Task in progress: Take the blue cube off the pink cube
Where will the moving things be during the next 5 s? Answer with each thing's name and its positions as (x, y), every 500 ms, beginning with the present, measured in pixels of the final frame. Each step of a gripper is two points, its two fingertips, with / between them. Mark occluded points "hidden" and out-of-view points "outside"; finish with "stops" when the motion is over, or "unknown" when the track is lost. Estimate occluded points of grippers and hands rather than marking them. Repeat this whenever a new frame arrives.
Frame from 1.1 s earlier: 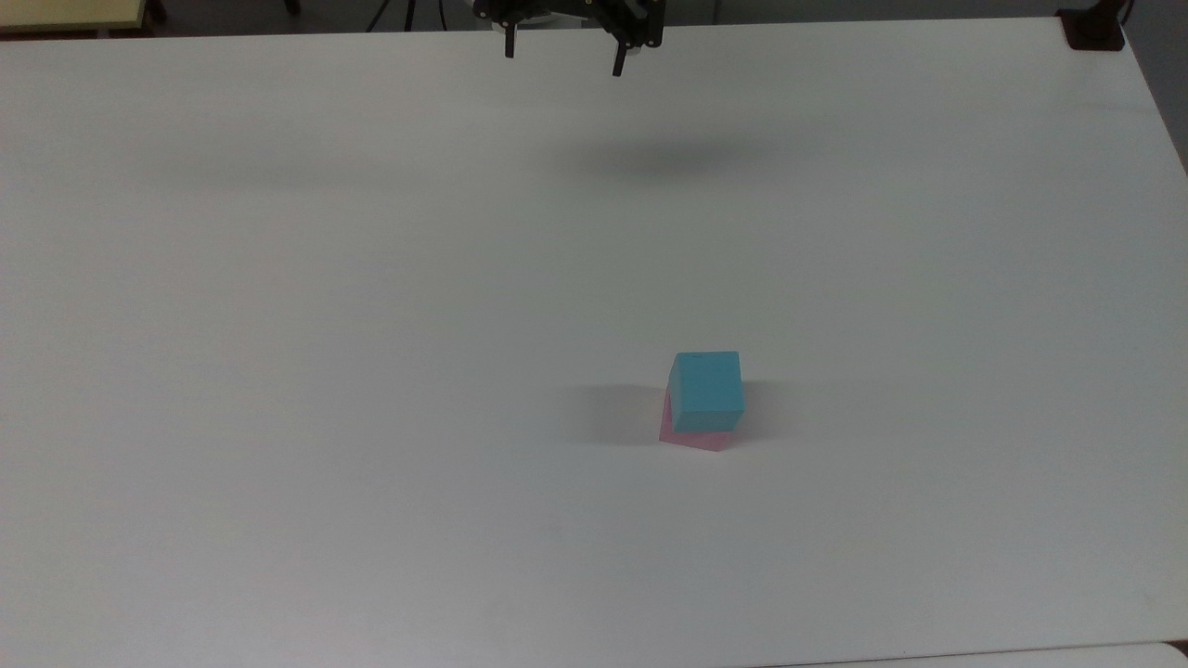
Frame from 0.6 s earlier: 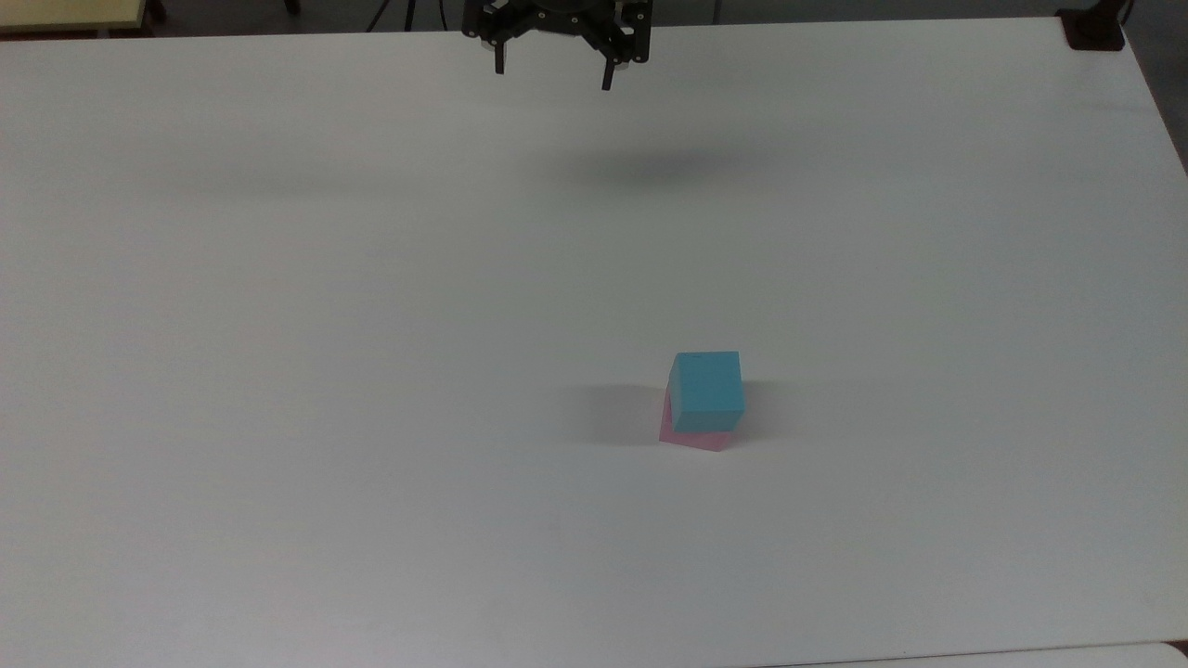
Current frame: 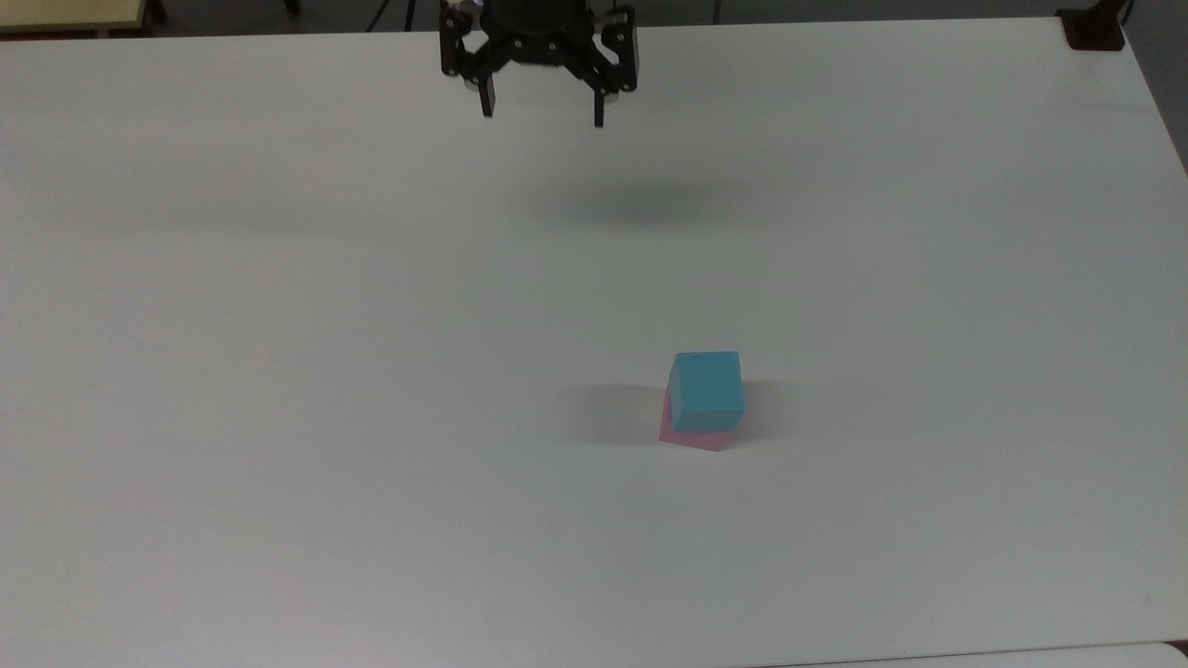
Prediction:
blue cube: (705, 392) (705, 392) (705, 392) (705, 392) (702, 393) (671, 358) (427, 251) (240, 170) (160, 155) (139, 170) (149, 180)
gripper: (495, 113)/(596, 122) (546, 277)/(648, 281) (619, 337)/(717, 338) (654, 380)/(747, 382) (665, 401)/(736, 403) (661, 380)/(720, 383) (375, 250)/(437, 256) (190, 171)/(247, 172) (131, 173)/(184, 171) (117, 193)/(171, 191) (98, 193)/(184, 191)

